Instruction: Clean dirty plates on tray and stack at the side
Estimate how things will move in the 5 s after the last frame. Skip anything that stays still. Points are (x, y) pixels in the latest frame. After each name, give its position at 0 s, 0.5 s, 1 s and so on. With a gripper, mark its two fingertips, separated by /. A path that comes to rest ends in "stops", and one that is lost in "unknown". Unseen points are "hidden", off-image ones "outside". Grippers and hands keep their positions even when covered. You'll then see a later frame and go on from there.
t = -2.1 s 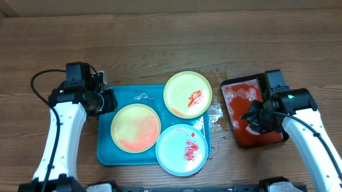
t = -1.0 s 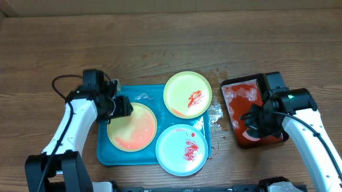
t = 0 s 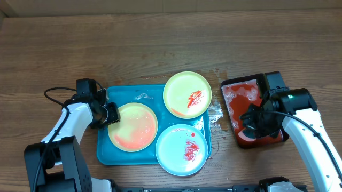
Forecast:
yellow plate with pink smear: (133, 127) (138, 114) (140, 111) (140, 106) (138, 93) (157, 87) (161, 98) (152, 111) (133, 118) (128, 94) (133, 92)
pink sponge: (247, 134) (247, 134) (247, 134) (246, 131) (245, 129) stops
robot's left gripper: (111, 120)/(119, 117) (115, 118)/(119, 117) (119, 116)/(119, 116) (116, 109)/(116, 109) (112, 94)/(112, 94) (132, 87)/(133, 87) (144, 102)/(144, 102) (135, 130)/(135, 130) (108, 130)/(108, 130) (105, 101)/(105, 101) (109, 96)/(109, 96)
robot's right gripper: (250, 128)/(250, 128) (250, 128)/(250, 128) (249, 128)/(249, 128) (248, 125)/(248, 125) (247, 122)/(247, 122) stops

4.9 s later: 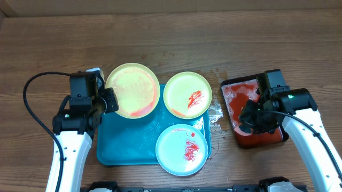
yellow plate with pink smear: (133, 91) (136, 95) (123, 93) (132, 96) (164, 92) (193, 93) (216, 85) (238, 75) (247, 69) (250, 76) (250, 76)
pink sponge: (244, 129) (244, 129) (244, 128) (244, 127) (263, 123) (305, 103) (314, 98) stops
robot's left gripper: (107, 96)/(108, 96) (111, 97)/(111, 97) (91, 93)/(91, 93) (103, 94)/(104, 95) (140, 91)/(141, 91) (168, 87)/(168, 87) (208, 65)/(208, 65) (227, 57)/(227, 57) (233, 54)/(233, 54) (242, 60)/(242, 60) (241, 59)/(241, 59)
robot's right gripper: (245, 122)/(246, 123) (245, 122)/(246, 122) (245, 121)/(245, 121) (245, 121)/(245, 121) (264, 121)/(264, 121) (321, 97)/(321, 97) (326, 94)/(326, 94) stops

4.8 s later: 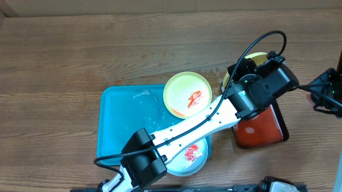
yellow plate with pink smear: (250, 76) (250, 75) (250, 75) (250, 75) (250, 75) (243, 70) (225, 58) (198, 51) (132, 66) (88, 78) (77, 85)
pink sponge: (313, 98) (313, 98) (313, 98) (313, 98) (313, 98) (311, 98) (306, 98) (301, 98) (294, 100) (291, 101) (290, 100)
robot's left gripper: (241, 59)/(241, 59) (240, 58)/(240, 59) (240, 58)/(240, 58) (240, 58)/(240, 58) (239, 58)/(240, 58) (240, 58)/(240, 58) (221, 60)/(221, 60) (155, 44)/(155, 44) (89, 74)/(89, 74) (64, 100)/(64, 100) (56, 119)/(63, 104)
robot's right gripper: (325, 93)/(326, 93) (325, 93)/(326, 93) (325, 93)/(325, 93) (325, 92)/(325, 93) (325, 92)/(325, 92) (325, 92)/(325, 92) (319, 91)/(319, 91) (310, 92)/(310, 92) (299, 91)/(299, 91) (295, 95)/(295, 95) (295, 95)/(295, 95)

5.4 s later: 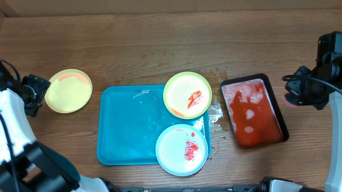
yellow plate with red streaks: (188, 95) (188, 95) (188, 95) (188, 95) (188, 95) (189, 95) (189, 99) (186, 104) (178, 104) (170, 104) (168, 102)
pink sponge: (290, 100) (290, 101) (290, 102) (290, 102) (290, 103) (290, 104) (290, 104) (273, 106) (231, 111) (189, 116) (167, 122)
robot's left gripper: (39, 105)/(48, 86) (98, 72)/(122, 62) (103, 69)/(127, 61) (149, 86)/(160, 87) (164, 99)/(174, 101) (158, 98)/(180, 100) (165, 102)/(169, 102) (161, 103)/(161, 103) (144, 103)/(144, 103) (144, 103)/(144, 103) (145, 99)/(146, 99)
robot's right gripper: (295, 93)/(295, 93) (295, 94)/(295, 94) (295, 95)/(295, 95) (295, 95)/(295, 95) (295, 96)/(295, 96) (295, 97)/(295, 97) (295, 97)/(295, 97) (295, 97)/(295, 97) (251, 83)/(251, 83) (182, 103)/(182, 103) (166, 117)/(166, 117)

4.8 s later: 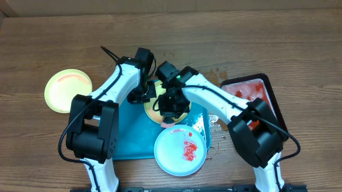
yellow plate with red streaks: (167, 102) (169, 100) (165, 90) (163, 96) (164, 101) stops
pink sponge: (168, 122) (166, 121) (165, 118) (162, 113) (161, 111) (170, 114) (166, 111) (158, 107) (171, 103) (168, 107) (164, 110)
robot's left gripper: (145, 101)/(145, 101) (146, 98)/(146, 98) (142, 93)/(143, 93) (142, 100)/(142, 100) (143, 105)/(143, 105) stops
robot's right gripper: (167, 116)/(167, 116) (165, 114)/(165, 114) (164, 113)/(164, 113) (160, 106)/(160, 106) (158, 103)/(158, 103) (176, 108)/(176, 108) (164, 106)/(164, 106) (156, 104)/(156, 104) (182, 93)/(182, 93) (162, 108)/(162, 108) (160, 112)/(160, 112)

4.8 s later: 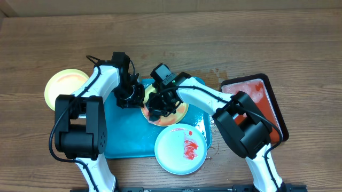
yellow plate with red streaks: (165, 103) (165, 103) (164, 103) (164, 103) (164, 102) (164, 103) (164, 104) (159, 99) (148, 100) (139, 96) (137, 92)
pink sponge: (153, 116) (181, 101) (170, 107) (159, 113) (174, 105) (172, 104) (175, 97) (206, 85) (242, 76) (246, 82) (246, 90)
robot's left gripper: (142, 106)/(142, 106) (142, 107)/(143, 107) (142, 107)/(142, 107) (142, 108)/(142, 107) (142, 108)/(142, 108) (142, 108)/(142, 108) (142, 108)/(142, 108) (139, 103)/(139, 103) (121, 100)/(122, 100) (116, 88)/(117, 88) (125, 81)/(125, 81)
robot's right gripper: (153, 115)/(153, 115) (182, 97)/(182, 97) (169, 96)/(169, 96) (159, 110)/(159, 110) (183, 101)/(183, 101) (167, 97)/(167, 97) (180, 94)/(180, 94) (210, 76)/(210, 76) (245, 68)/(245, 68) (250, 74)/(250, 74) (252, 84)/(252, 84)

